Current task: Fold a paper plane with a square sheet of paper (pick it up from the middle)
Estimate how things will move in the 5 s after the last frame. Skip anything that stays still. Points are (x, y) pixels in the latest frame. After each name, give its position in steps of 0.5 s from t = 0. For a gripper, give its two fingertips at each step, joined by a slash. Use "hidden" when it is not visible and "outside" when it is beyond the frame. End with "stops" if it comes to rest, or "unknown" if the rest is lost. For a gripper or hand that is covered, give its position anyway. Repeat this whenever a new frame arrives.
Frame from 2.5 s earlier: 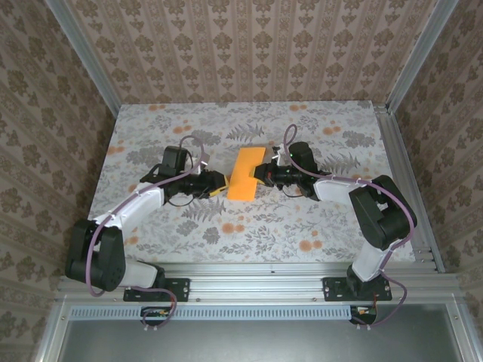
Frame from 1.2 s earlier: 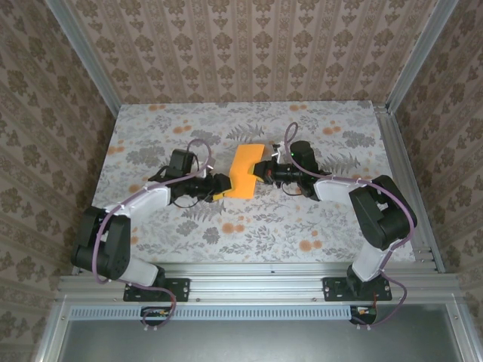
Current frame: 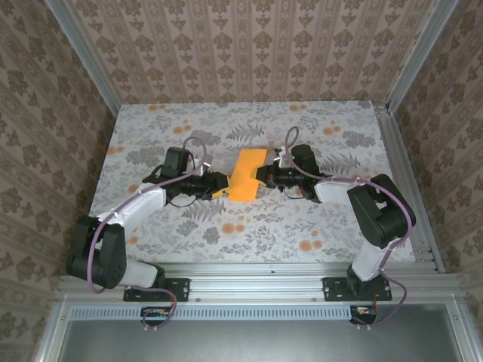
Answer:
orange paper sheet: (247, 175) (247, 176) (246, 176) (246, 177) (251, 186) (258, 189) (264, 189) (267, 188) (267, 187) (267, 187) (272, 182)
robot's left gripper: (227, 191)/(231, 186) (227, 191)/(231, 187) (230, 192)/(234, 189) (232, 192)/(232, 192) (239, 204)/(239, 204) (245, 202)/(245, 202) (252, 202)/(252, 201) (260, 200)/(261, 200) (265, 196)/(267, 195) stops
robot's right gripper: (251, 177)/(252, 178) (252, 176)/(252, 177) (251, 176)/(251, 176) (251, 180)/(251, 180) (252, 185)/(256, 188) (263, 190)/(272, 193) (268, 187)/(278, 190) (271, 189)/(278, 192) (271, 189)/(277, 191) (274, 184)/(280, 186) (279, 185)/(285, 187)

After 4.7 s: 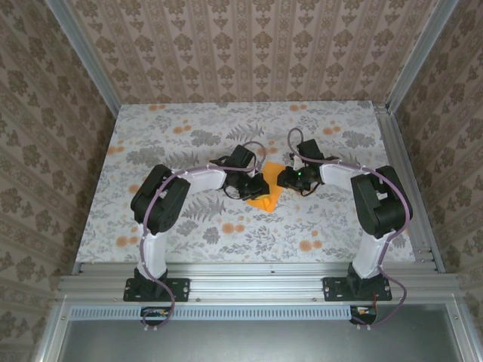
orange paper sheet: (267, 186) (275, 179) (272, 181) (269, 186) stops
robot's left gripper: (267, 197)/(268, 196) (269, 193)/(271, 192) (265, 199)/(267, 198) (260, 204)/(261, 203) (259, 203)/(260, 203) (266, 196)/(268, 196) (271, 192)/(273, 191) stops

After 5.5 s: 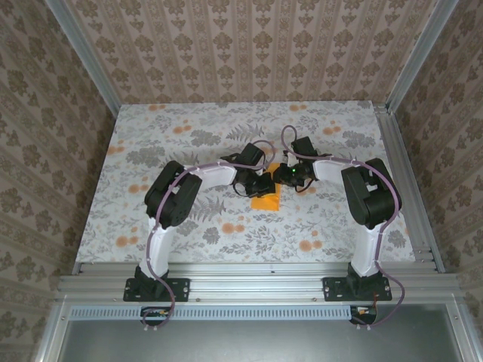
robot's left gripper: (272, 195)/(274, 194) (272, 194)/(274, 194) (272, 194)/(273, 193) (273, 194)/(275, 193) (273, 194)/(280, 191) (274, 193)/(282, 189) (276, 193)/(279, 192) (275, 192)/(278, 191) (275, 191)/(277, 190) (274, 191)/(278, 190) (270, 182)/(275, 181)
robot's right gripper: (273, 181)/(277, 183) (273, 182)/(278, 183) (274, 182)/(278, 183) (275, 181)/(279, 182) (278, 177)/(283, 179) (281, 177)/(285, 179) (281, 185)/(285, 187) (280, 191)/(284, 194) (279, 185)/(283, 188) stops

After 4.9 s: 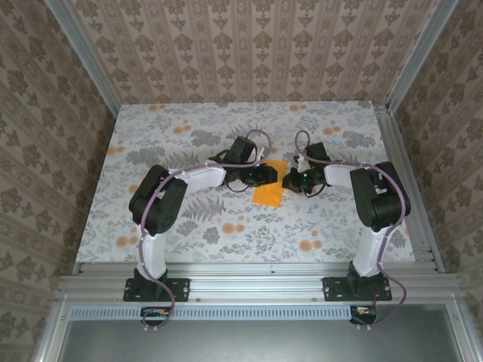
robot's left gripper: (273, 182)/(277, 181) (264, 189)/(268, 189) (261, 194)/(266, 194) (260, 195)/(264, 196) (260, 196)/(264, 198) (260, 197)/(264, 198) (260, 197)/(264, 198) (260, 196)/(264, 197) (265, 178)/(269, 178) (265, 183)/(269, 183) (260, 184)/(263, 184)

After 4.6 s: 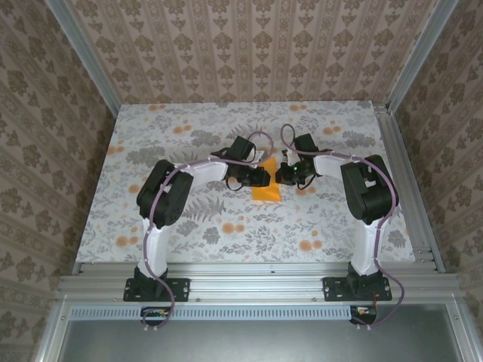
robot's right gripper: (276, 182)/(276, 182) (276, 182)/(276, 183) (276, 182)/(278, 183) (275, 178)/(278, 179) (268, 192)/(269, 193) (270, 193)/(271, 193) (275, 198)/(276, 198) (268, 190)/(269, 191) (272, 198)/(273, 198) (280, 205)/(282, 205) (280, 196)/(282, 196)

